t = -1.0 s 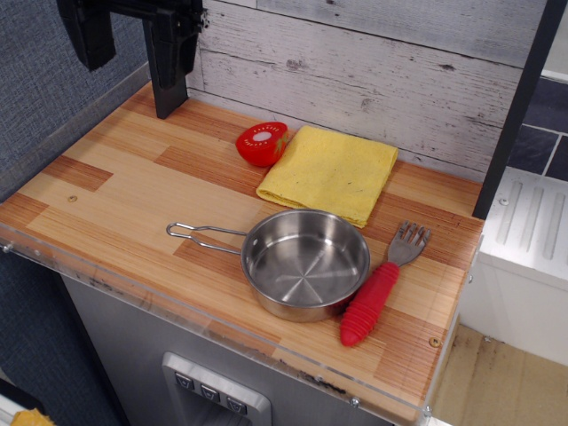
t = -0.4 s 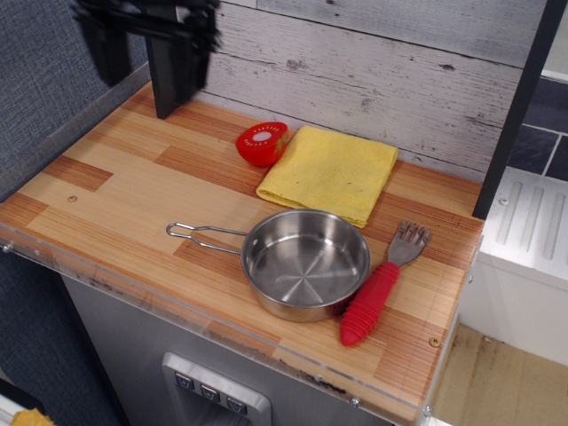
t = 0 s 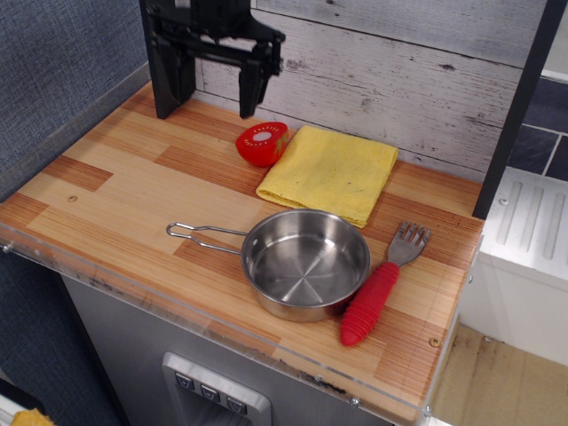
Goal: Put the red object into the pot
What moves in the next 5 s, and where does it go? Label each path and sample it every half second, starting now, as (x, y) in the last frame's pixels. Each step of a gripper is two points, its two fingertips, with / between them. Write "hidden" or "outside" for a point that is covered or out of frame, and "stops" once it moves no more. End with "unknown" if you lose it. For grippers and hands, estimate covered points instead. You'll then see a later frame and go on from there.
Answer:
red toy tomato half: (263, 144) (263, 144) (263, 144) (264, 144) (267, 145) (271, 146) (274, 146) (272, 149) (261, 151) (234, 97) (240, 163)
black robot gripper: (180, 103)/(246, 117) (213, 123)/(272, 134) (212, 123)/(269, 134) (205, 133)/(262, 142) (211, 138)/(266, 146) (220, 146)/(275, 153) (229, 154)/(283, 159) (236, 159)/(279, 163) (230, 161)/(267, 165) (192, 113)/(238, 117) (192, 176)/(240, 189)

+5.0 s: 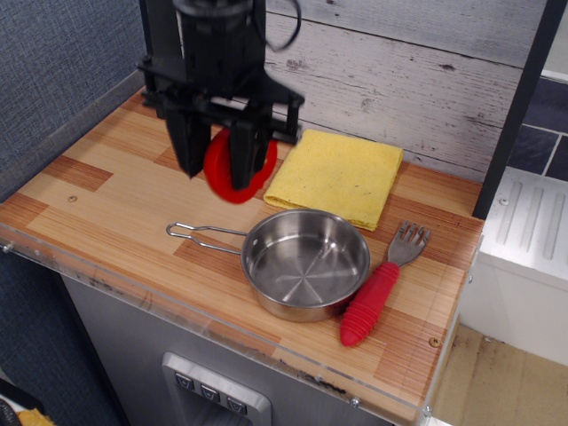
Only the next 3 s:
red toy tomato half: (240, 163) (273, 204) (295, 242) (292, 265) (293, 270) stops
black robot gripper: (192, 176)/(240, 189) (228, 212)/(273, 229) (250, 247)/(293, 266) (241, 244)/(302, 271) (216, 148)/(291, 169) (159, 54)/(231, 66) (170, 91)/(234, 109)

